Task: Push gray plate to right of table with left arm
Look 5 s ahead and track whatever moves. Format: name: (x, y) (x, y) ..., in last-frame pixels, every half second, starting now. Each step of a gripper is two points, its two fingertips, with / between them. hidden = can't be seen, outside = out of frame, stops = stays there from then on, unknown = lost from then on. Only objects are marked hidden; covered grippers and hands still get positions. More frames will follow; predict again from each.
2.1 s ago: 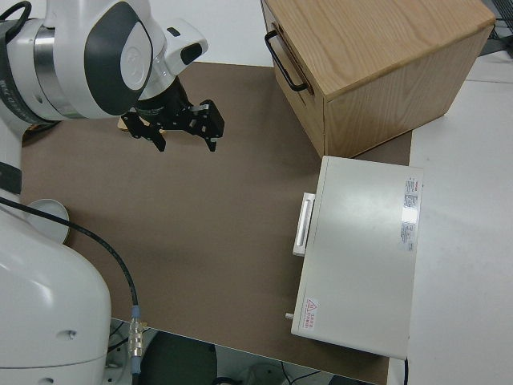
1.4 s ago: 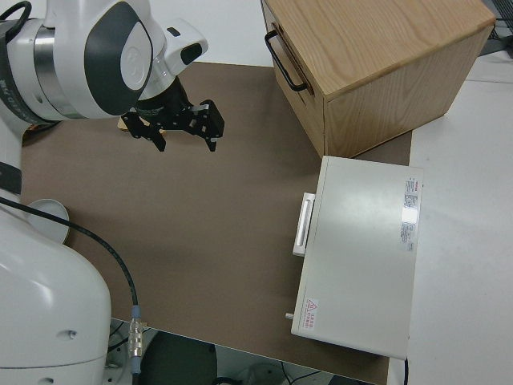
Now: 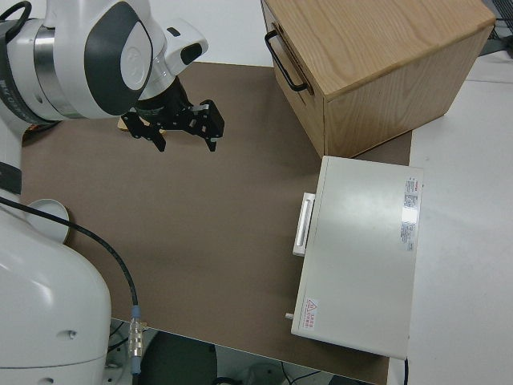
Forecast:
left gripper: outside outside outside (11, 217)/(9, 233) (17, 219)/(14, 233) (22, 220)/(18, 234) (29, 223)/(23, 234) (36, 226)/(28, 233) (34, 226)/(28, 233) (30, 226)/(26, 231) (27, 225)/(24, 230)

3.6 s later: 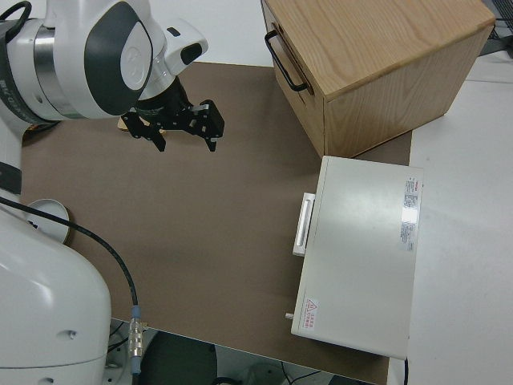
gray plate: (39, 230) (41, 230) (42, 230) (44, 230) (57, 226) (71, 228) (87, 232) (105, 237) (123, 241) (143, 244) (160, 247)
left gripper: (37, 227)/(29, 233) (33, 226)/(27, 232) (30, 225)/(26, 231) (27, 224)/(25, 230) (39, 223)/(36, 228) (51, 225)/(48, 230) (65, 229)/(62, 234) (83, 234)/(79, 239) (101, 237)/(98, 243) (120, 239)/(117, 245) (137, 242)/(134, 247)

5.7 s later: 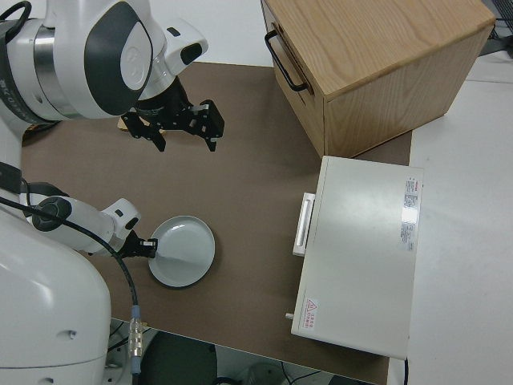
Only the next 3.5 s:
left gripper: (157, 246)/(154, 252) (158, 243)/(155, 250) (159, 240)/(156, 248) (151, 233)/(148, 241) (107, 209)/(102, 215) (63, 184)/(56, 189) (31, 167)/(22, 170) outside

